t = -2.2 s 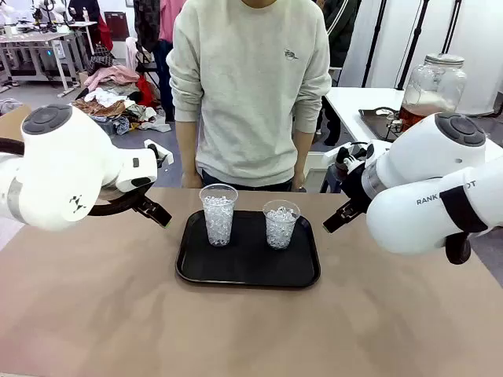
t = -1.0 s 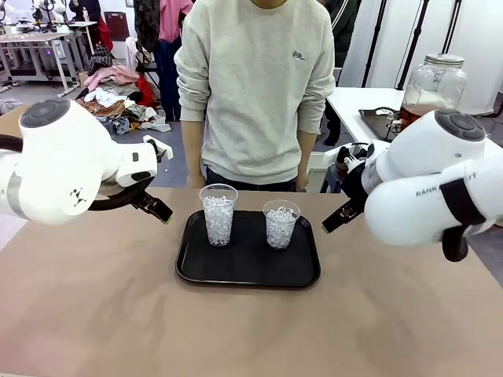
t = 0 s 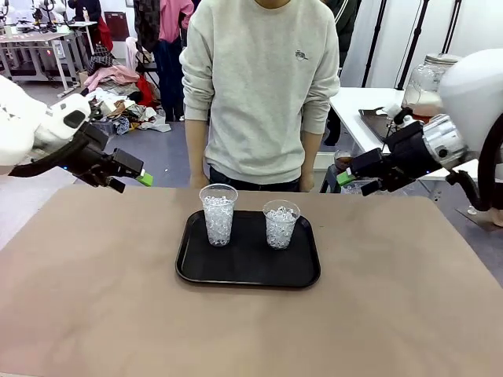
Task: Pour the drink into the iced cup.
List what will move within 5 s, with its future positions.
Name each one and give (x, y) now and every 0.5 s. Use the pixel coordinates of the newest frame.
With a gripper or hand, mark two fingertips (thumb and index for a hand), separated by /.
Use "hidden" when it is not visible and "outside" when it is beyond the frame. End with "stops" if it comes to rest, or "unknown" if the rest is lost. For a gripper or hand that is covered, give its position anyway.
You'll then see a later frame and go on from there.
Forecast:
hand on the left: (207, 195)/(200, 203) (211, 193)/(204, 202) (207, 194)/(201, 203) (203, 195)/(197, 203) (204, 194)/(198, 203) (206, 193)/(200, 202) (206, 192)/(200, 201) (203, 184)/(196, 191) (208, 156)/(203, 169) (215, 124)/(214, 145) (217, 143)/(216, 165)
robot's left gripper: (148, 183)/(124, 188) (149, 187)/(128, 194) (147, 183)/(126, 195) (139, 168)/(123, 191) (138, 158)/(126, 187) (136, 160)/(129, 189) stops
robot's right gripper: (363, 193)/(341, 181) (365, 196)/(344, 184) (365, 199)/(344, 182) (366, 194)/(349, 165) (365, 189)/(357, 154) stops

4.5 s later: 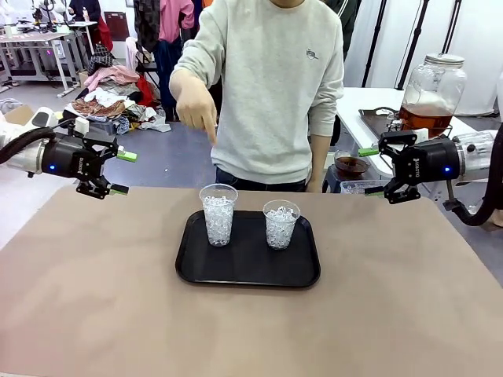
hand on the left: (215, 124)/(214, 145) (217, 143)/(216, 165) (220, 158)/(219, 182) (219, 156)/(217, 180) (217, 154)/(216, 179) (216, 152)/(215, 177) stops
robot's left gripper: (135, 161)/(128, 190) (135, 161)/(128, 190) (135, 161)/(128, 190) (136, 161)/(129, 189) (141, 173)/(138, 188) (147, 182)/(142, 187) (147, 183)/(142, 187) (152, 191)/(147, 188) (171, 200)/(165, 186) (184, 218)/(179, 200) (185, 219)/(180, 202)

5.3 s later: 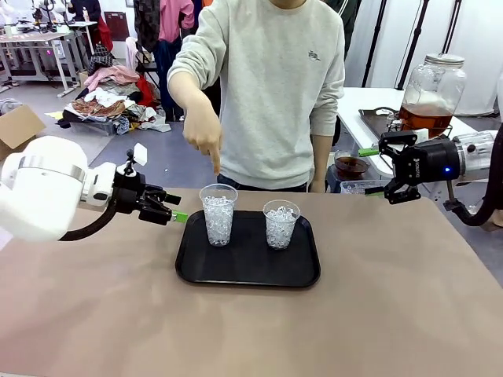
hand on the left: (219, 151)/(217, 175) (217, 151)/(215, 175) (217, 147)/(215, 172) (215, 139)/(215, 162) (215, 143)/(214, 162) (215, 156)/(213, 170) (215, 169)/(212, 178) (215, 178)/(211, 184) (213, 182)/(208, 187) stops
robot's left gripper: (185, 219)/(180, 201) (185, 218)/(180, 201) (190, 222)/(188, 202) (194, 229)/(194, 207) (195, 230)/(195, 208) (196, 230)/(196, 209) (198, 229)/(197, 208) (198, 229)/(198, 208) (199, 228)/(199, 207) (206, 228)/(206, 207) (210, 228)/(210, 208)

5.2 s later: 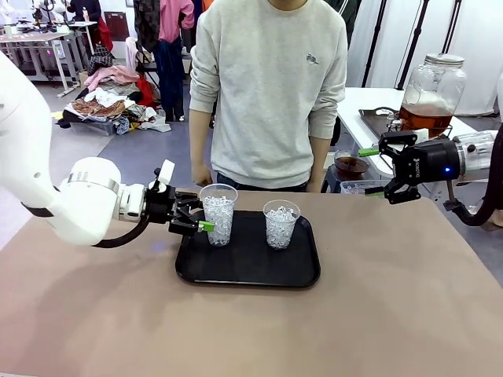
tall clear plastic cup of ice: (219, 214) (219, 214) (219, 214) (219, 214) (220, 211) (222, 207) (234, 177) (240, 157) stops
hand on the left: (211, 183)/(206, 188) (211, 183)/(206, 188) (211, 183)/(206, 188) (212, 183)/(207, 188) (212, 183)/(207, 189) (212, 184)/(207, 189) (211, 184)/(206, 189) (239, 135)/(228, 132) (265, 110)/(239, 109) (270, 132)/(237, 132) (265, 140)/(236, 142)
robot's left gripper: (213, 229)/(213, 208) (217, 230)/(218, 209) (219, 228)/(220, 207) (224, 228)/(224, 208) (228, 225)/(228, 211) (230, 215)/(229, 203) (243, 183)/(240, 173) (249, 164)/(246, 155) stops

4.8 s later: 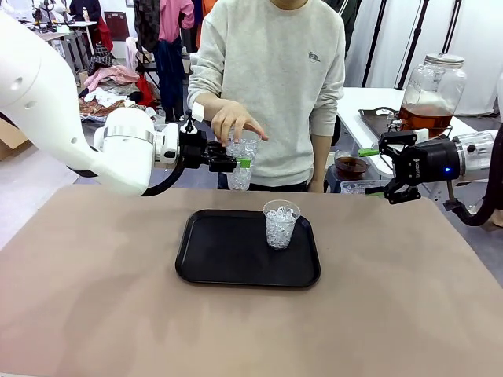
tall clear plastic cup of ice: (241, 159) (241, 159) (241, 159) (241, 159) (240, 159) (240, 158) (244, 152) (248, 147) (263, 145) (312, 132) (355, 144)
hand on the left: (267, 139)/(237, 141) (263, 141)/(235, 144) (262, 141)/(234, 144) (262, 141)/(233, 144) (259, 141)/(233, 144) (259, 138)/(233, 143) (261, 130)/(237, 137) (266, 126)/(244, 134) (276, 118)/(262, 131) (332, 119)/(323, 123) (376, 110)/(377, 113)
hand on the right: (309, 194)/(312, 203) (311, 193)/(315, 202) (310, 196)/(313, 205) (311, 194)/(315, 203) (307, 193)/(310, 202) (305, 192)/(309, 201) (305, 191)/(309, 200) (303, 190)/(310, 197) (281, 133)/(289, 149) (299, 122)/(320, 135) (351, 137)/(361, 136)
robot's left gripper: (249, 166)/(246, 157) (249, 166)/(246, 156) (249, 165)/(246, 156) (249, 165)/(246, 156) (248, 166)/(244, 155) (243, 165)/(237, 151) (224, 161)/(219, 148) (195, 158)/(194, 145) (166, 162)/(173, 147) (160, 173)/(170, 156) (160, 175)/(171, 157)

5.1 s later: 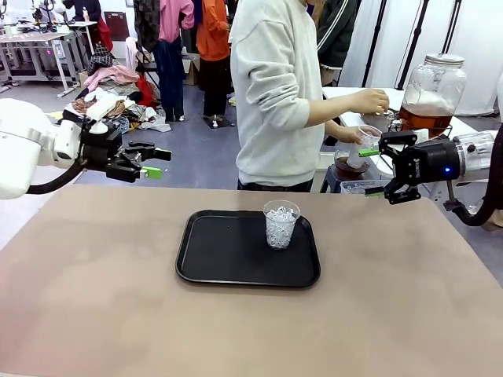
tall clear plastic cup of ice: (363, 146) (368, 148) (372, 144) (374, 142) stops
hand on the left: (385, 108)/(388, 111) (391, 112)/(395, 115) (394, 111)/(401, 112) (396, 109)/(404, 108) stops
hand on the right: (362, 140)/(369, 137) (369, 141)/(376, 137) (372, 137)/(380, 132) (375, 135)/(382, 130) stops

